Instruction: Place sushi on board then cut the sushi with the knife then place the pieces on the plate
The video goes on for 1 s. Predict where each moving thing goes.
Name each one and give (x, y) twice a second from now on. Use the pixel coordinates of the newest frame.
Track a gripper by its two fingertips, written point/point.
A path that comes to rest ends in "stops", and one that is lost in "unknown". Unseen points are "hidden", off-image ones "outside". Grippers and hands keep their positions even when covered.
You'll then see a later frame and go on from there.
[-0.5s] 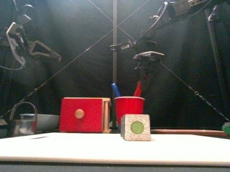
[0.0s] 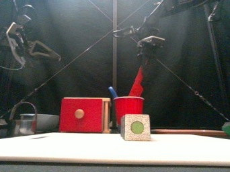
red plastic knife: (136, 89) (142, 71) (125, 74)
right gripper: (144, 69)/(141, 67) (159, 60)/(157, 53) (149, 69)/(148, 65)

